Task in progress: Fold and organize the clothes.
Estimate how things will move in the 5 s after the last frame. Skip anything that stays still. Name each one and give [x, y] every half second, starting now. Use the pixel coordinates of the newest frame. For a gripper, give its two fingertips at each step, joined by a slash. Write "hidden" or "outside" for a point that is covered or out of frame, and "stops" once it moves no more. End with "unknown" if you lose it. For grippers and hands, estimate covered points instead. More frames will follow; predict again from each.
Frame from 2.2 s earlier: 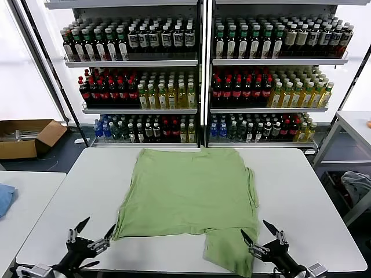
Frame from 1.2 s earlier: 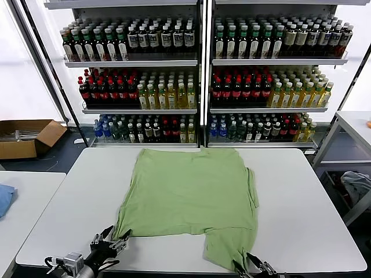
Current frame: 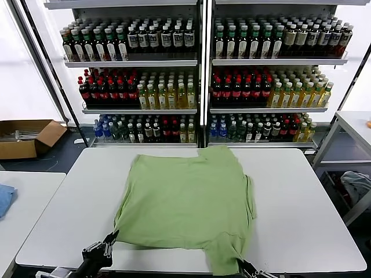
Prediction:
green polo shirt: [189, 206] [189, 198] [188, 190] [188, 187] [188, 188] [188, 192] [187, 201] [186, 209] [185, 216] stops
robot's left gripper: [115, 232]/[116, 232] [118, 225]/[119, 225] [123, 203]/[125, 203] [120, 191]/[126, 191] [111, 205]/[129, 206] [119, 210]/[127, 211] [121, 214]/[122, 214] [111, 232]/[113, 232] [94, 239]/[105, 240] [93, 206]/[115, 212] [105, 180]/[123, 184]
robot's right gripper: [237, 255]/[236, 256] [245, 218]/[244, 218] [242, 189]/[241, 189] [246, 190]/[237, 191] [261, 211]/[241, 214] [248, 216]/[239, 218] [244, 221]/[243, 222] [255, 244]/[253, 244] [269, 228]/[256, 232] [259, 186]/[240, 191] [241, 166]/[225, 171]

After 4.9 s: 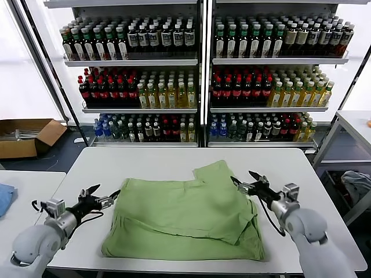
green polo shirt: [185, 217] [185, 217] [185, 217] [185, 217] [184, 215] [184, 214] [185, 221] [185, 229] stops
robot's left gripper: [102, 183]/[121, 188] [112, 175]/[129, 178] [121, 181]/[135, 184] [129, 184]/[133, 185] [129, 175]/[130, 175] [120, 176]/[122, 176] [112, 210]/[113, 210] [99, 215]/[110, 218] [95, 223]/[118, 222] [110, 234]/[124, 233] [115, 225]/[116, 225]
robot's right gripper: [243, 169]/[227, 173] [236, 163]/[220, 167] [226, 166]/[215, 169] [220, 165]/[218, 165] [221, 158]/[220, 158] [234, 171]/[233, 171] [245, 216]/[244, 216] [277, 209]/[265, 211] [303, 207]/[281, 208] [309, 202]/[286, 203] [307, 195]/[285, 195]

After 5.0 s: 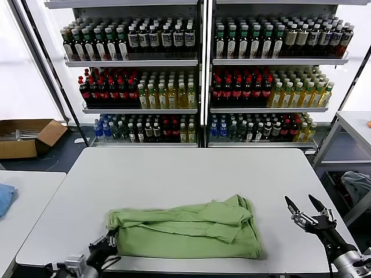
green polo shirt: [187, 231] [136, 223] [115, 217] [134, 221] [133, 224] [133, 224] [133, 224] [133, 224] [134, 224] [124, 220] [76, 207]
robot's left gripper: [115, 225]/[116, 225] [54, 196]/[56, 196] [69, 181]/[71, 181] [127, 201]/[129, 201] [163, 212]/[174, 215] [129, 196]/[152, 200] [90, 196]/[113, 197] [93, 208]/[114, 209] [104, 215]/[115, 215] [100, 206]/[102, 206] [49, 185]/[51, 185]
robot's right gripper: [307, 195]/[285, 195] [302, 187]/[280, 188] [297, 189]/[275, 191] [291, 192]/[269, 194] [287, 192]/[265, 195] [284, 196]/[263, 199] [284, 200]/[263, 203] [283, 200]/[262, 202] [284, 197]/[263, 200] [282, 195]/[261, 198] [285, 193]/[264, 196]

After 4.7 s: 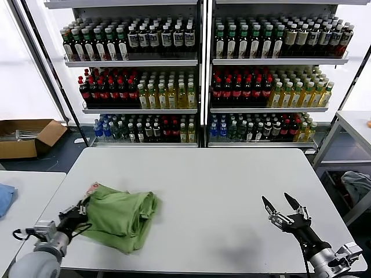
green polo shirt: [117, 217] [49, 200] [75, 202] [105, 204] [141, 203] [144, 205] [146, 206] [147, 207] [183, 210] [198, 212] [199, 213]
robot's left gripper: [86, 197]/[88, 197] [20, 173]/[22, 173] [54, 179]/[55, 179] [141, 192]/[142, 192] [173, 195]/[182, 193] [133, 185]/[153, 182] [98, 176]/[121, 173] [89, 176]/[111, 173] [93, 180]/[114, 176] [96, 182]/[117, 179] [99, 182]/[121, 179]
robot's right gripper: [283, 195]/[262, 197] [284, 192]/[264, 195] [286, 193]/[265, 195] [285, 195]/[263, 198] [265, 196]/[244, 199] [211, 202]/[192, 206] [173, 209]/[161, 215] [175, 215]/[174, 216] [220, 216]/[219, 217] [246, 205]/[234, 211] [238, 192]/[216, 198]

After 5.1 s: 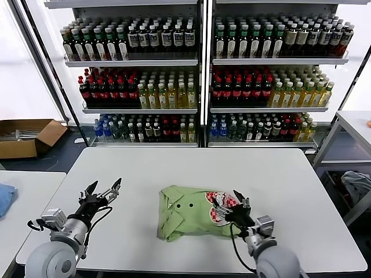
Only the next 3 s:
robot's left gripper: [99, 182]/[121, 179] [99, 185]/[121, 183] [101, 184]/[123, 182] [99, 184]/[121, 182] [101, 184]/[123, 181] [97, 183]/[119, 181] [90, 180]/[112, 178]
robot's right gripper: [234, 192]/[212, 198] [224, 203]/[202, 205] [216, 193]/[194, 196] [205, 195]/[184, 201] [222, 196]/[201, 200] [229, 197]/[208, 200] [256, 184]/[232, 186]

